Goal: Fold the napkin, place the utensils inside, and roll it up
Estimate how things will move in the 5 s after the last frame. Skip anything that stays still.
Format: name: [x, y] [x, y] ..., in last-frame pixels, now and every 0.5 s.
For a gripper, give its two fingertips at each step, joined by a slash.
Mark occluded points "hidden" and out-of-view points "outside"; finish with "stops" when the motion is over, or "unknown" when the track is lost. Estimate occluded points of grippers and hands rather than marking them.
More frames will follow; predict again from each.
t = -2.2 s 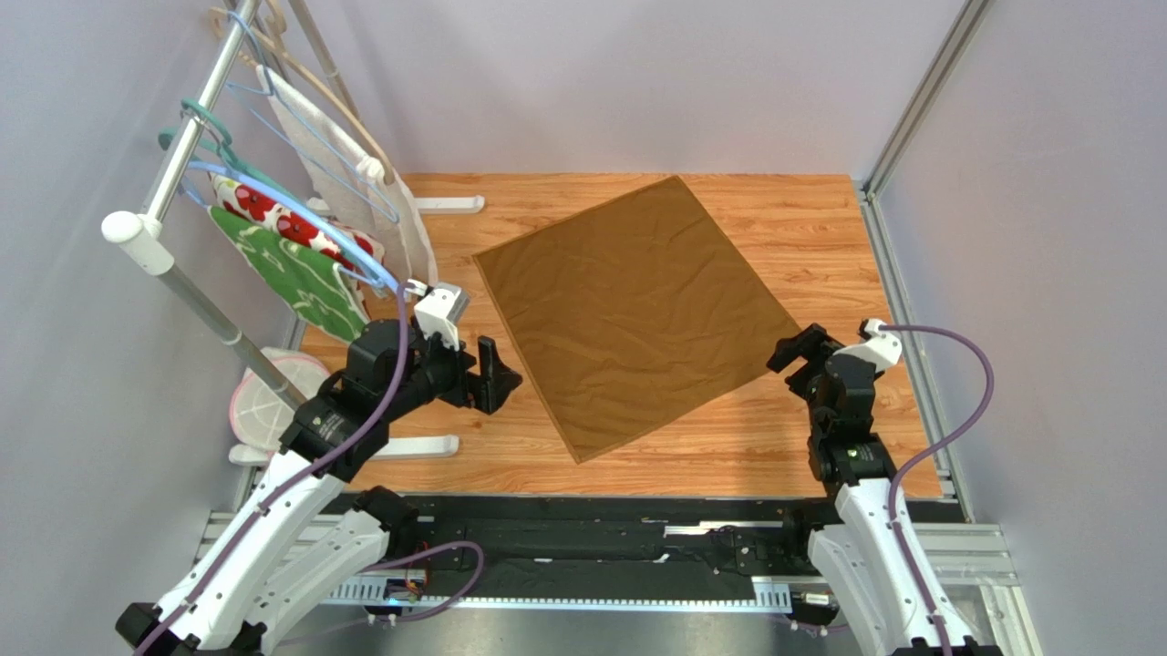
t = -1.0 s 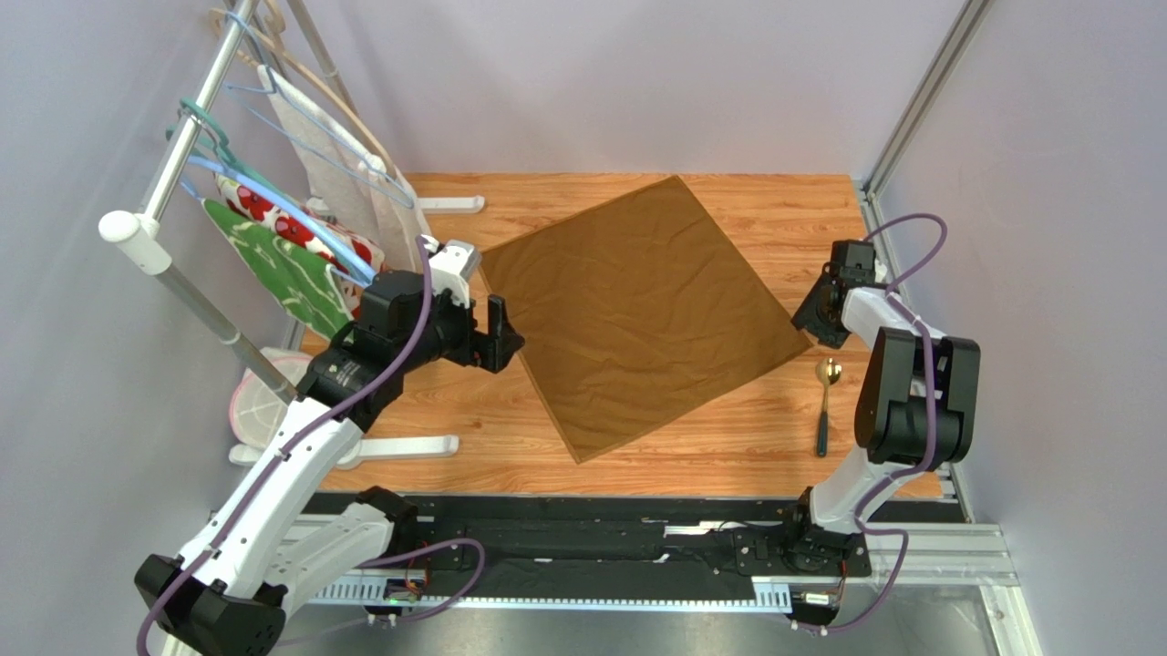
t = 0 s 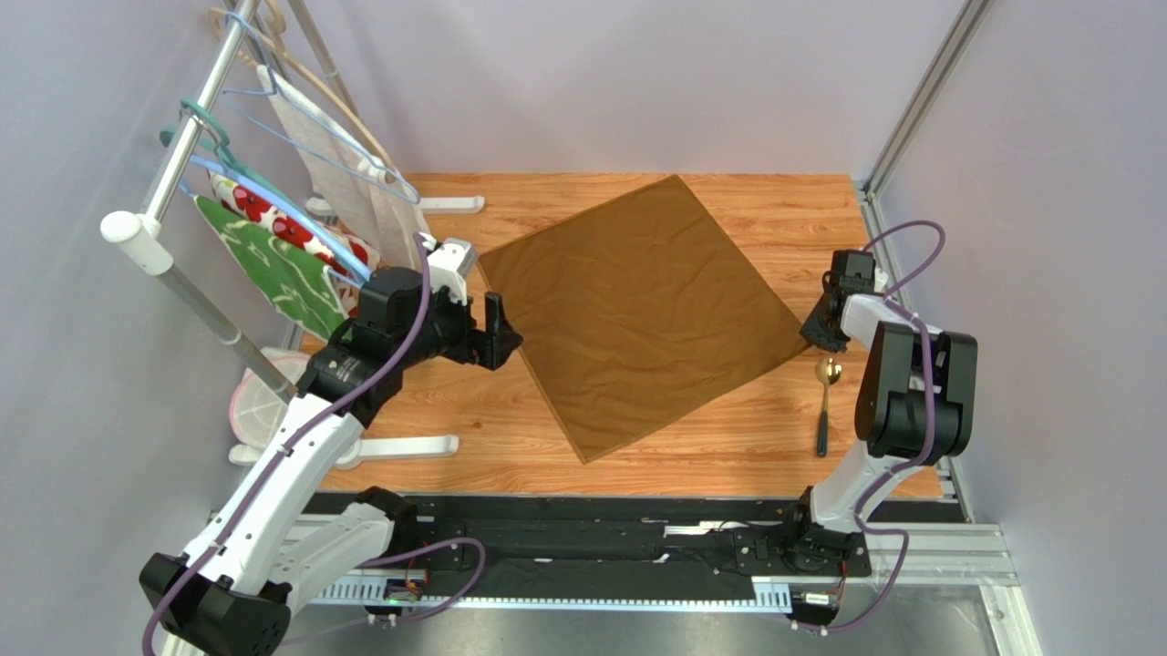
brown napkin: [634, 313] [636, 313] [656, 317] [658, 317] [658, 317] [658, 317] [658, 317] [658, 317] [656, 317] [643, 315] [622, 312]
robot's right gripper: [812, 339]/[820, 344] [817, 335]/[817, 335] [840, 329]/[840, 329] [812, 304]/[812, 304] [829, 322]/[846, 335] [825, 335]/[839, 347] [832, 330]/[844, 340] [836, 331]/[836, 331] [836, 314]/[836, 314] [758, 291]/[758, 291] [630, 275]/[630, 275]

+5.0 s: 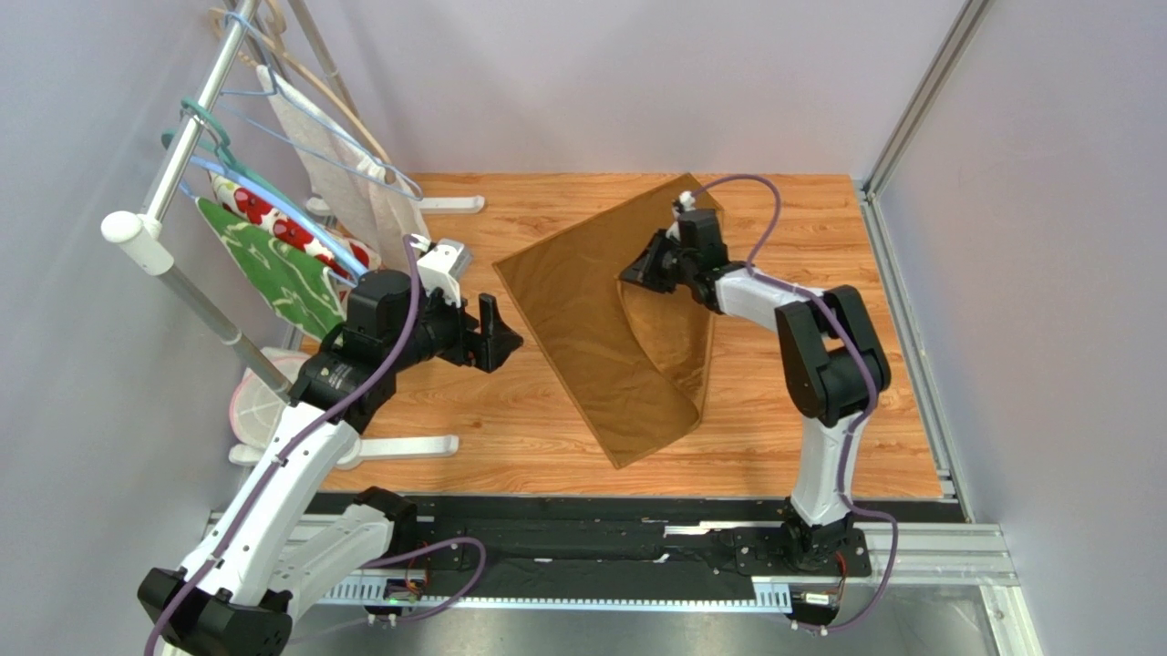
brown napkin: [620, 312] [604, 308] stops
gold spoon with dark handle: hidden [824, 405] [824, 405] [824, 405] [824, 405] [824, 405] [824, 405] hidden [824, 405] [815, 400] [790, 389]
robot's right gripper: [623, 274]/[623, 274] [535, 261]/[535, 261] [520, 258]/[520, 258] [518, 256]/[518, 256] [512, 248]/[512, 248] [501, 252]/[522, 262] [555, 252]/[581, 260] [717, 273]/[741, 283] [830, 354]/[861, 374] [814, 401]/[833, 413] [786, 392]/[787, 392]

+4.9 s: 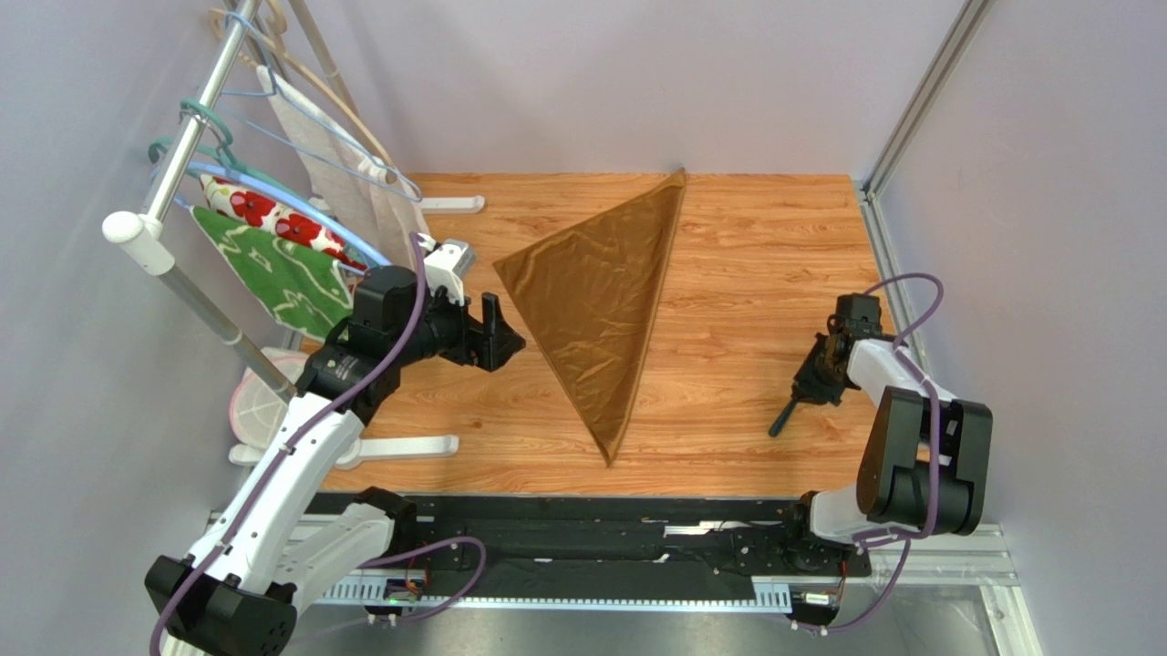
gold spoon with dark handle: [800, 394] [710, 352] [648, 299] [634, 294] stops
robot's right gripper: [795, 394]/[797, 396] [710, 352]/[710, 352] [636, 285]/[636, 285] [636, 293]/[636, 293] [648, 295]/[648, 295] [649, 292]/[649, 292] [647, 295]/[647, 295] [640, 295]/[641, 296] [621, 269]/[647, 274] [608, 429]/[629, 408] [582, 447]/[598, 423]

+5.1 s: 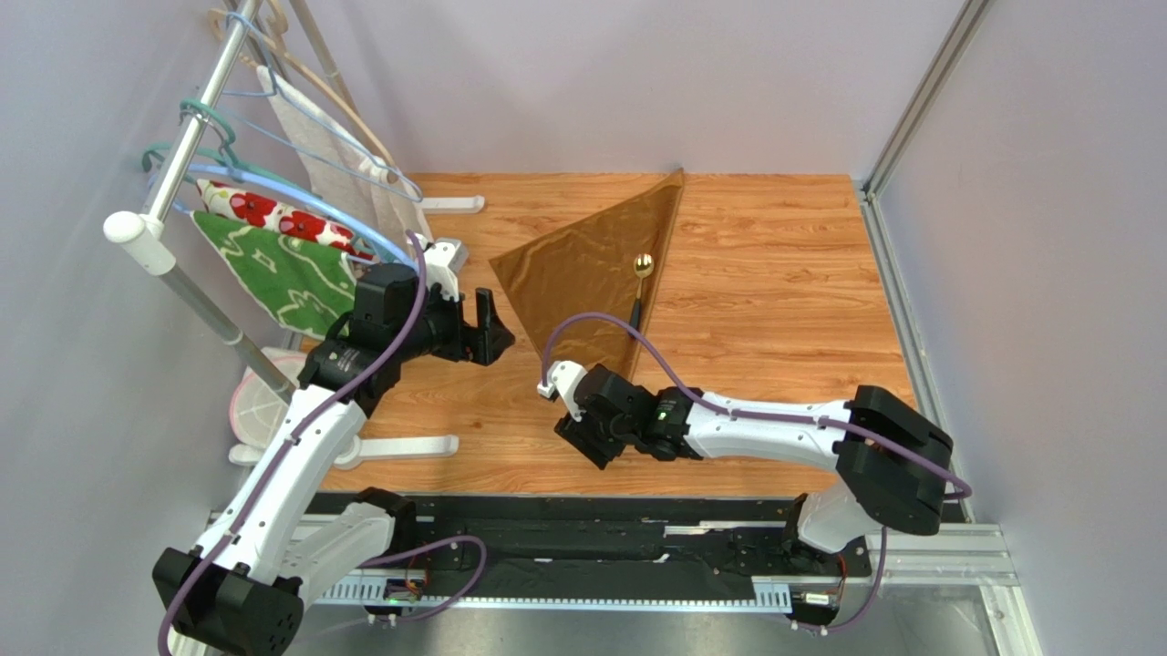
robot's right gripper: [583, 449]/[598, 426] [583, 462]/[595, 441] [585, 460]/[601, 435] [596, 473]/[611, 450] [598, 471]/[615, 443] [592, 471]/[608, 442] [584, 470]/[600, 440] [590, 477]/[604, 447] [589, 470]/[601, 449] [591, 461]/[592, 459] [583, 487]/[583, 487]

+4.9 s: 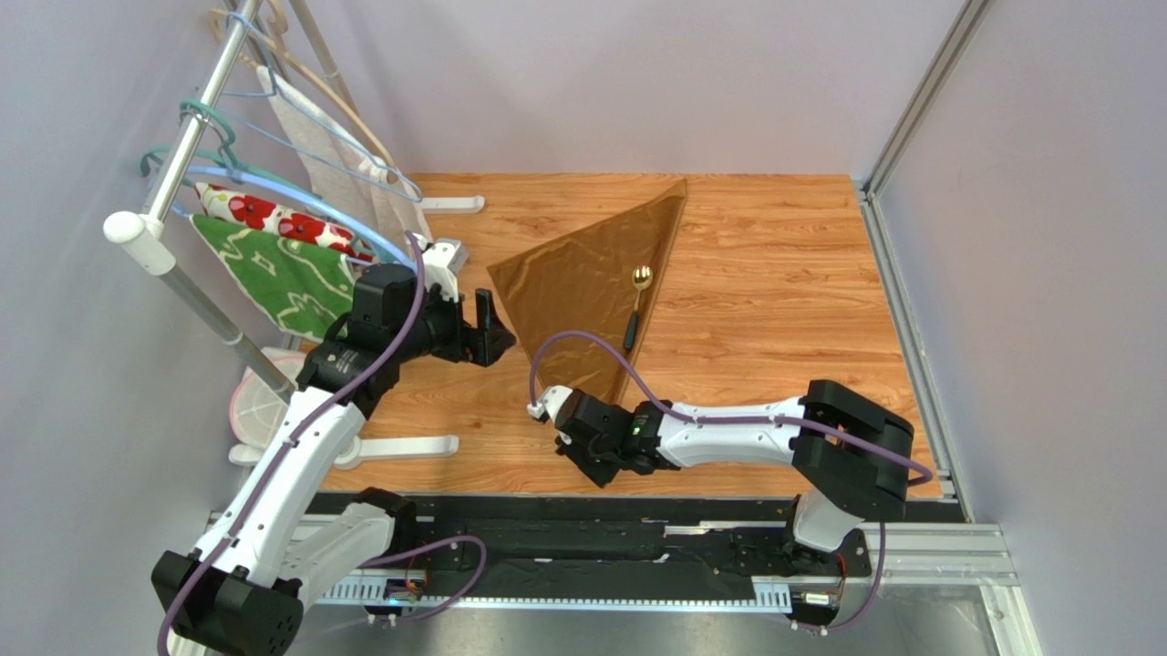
brown napkin: [589, 310] [584, 337] [585, 326] [591, 314] stops
gold spoon with dark handle: [634, 308] [631, 335] hidden hidden [631, 335] stops
robot's right gripper: [587, 472]/[587, 472] [585, 479]/[585, 479] [622, 377]/[622, 377] [644, 323]/[644, 323] [648, 306]/[648, 306] [652, 303]/[657, 300] [648, 255]/[678, 245] [677, 260]/[700, 265] [669, 237]/[681, 245] stops

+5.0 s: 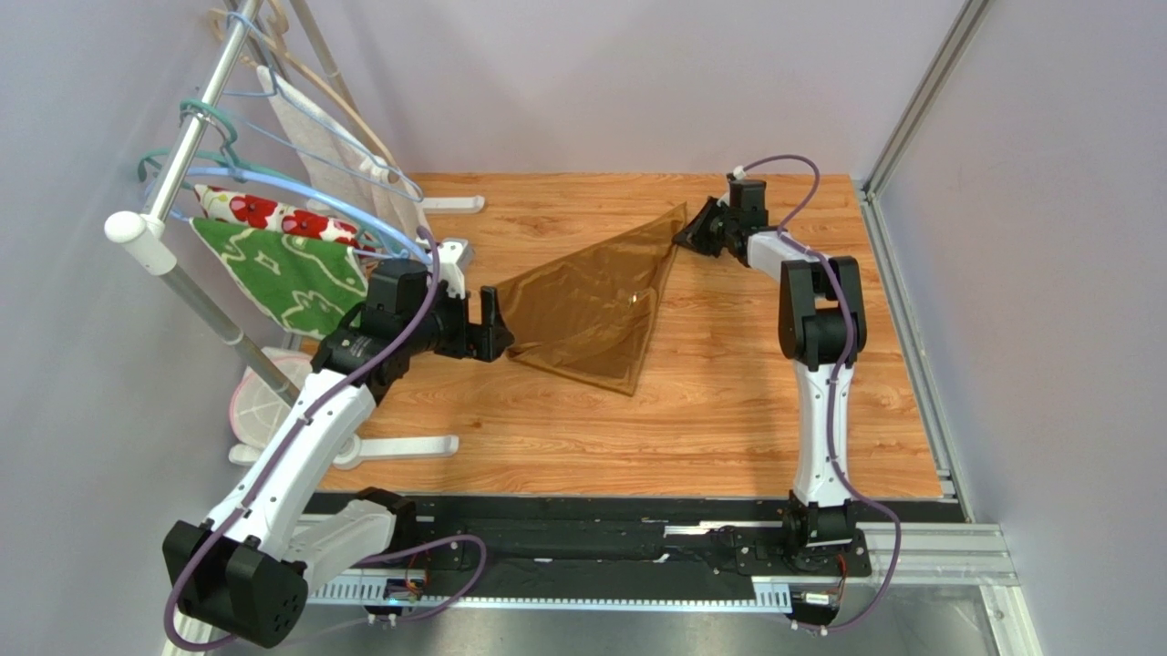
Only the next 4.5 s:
brown napkin: [593, 310] [608, 318] [626, 329] stops
gold spoon with dark handle: [631, 335] [631, 357] [628, 371] stops
robot's right gripper: [677, 240]/[677, 240] [719, 305]/[719, 305] [755, 335]/[771, 350] [781, 340]/[795, 356] [782, 330]/[794, 346] [786, 330]/[795, 344] [788, 329]/[794, 340] [788, 328]/[791, 333] [786, 326]/[786, 326] [717, 287]/[717, 287]

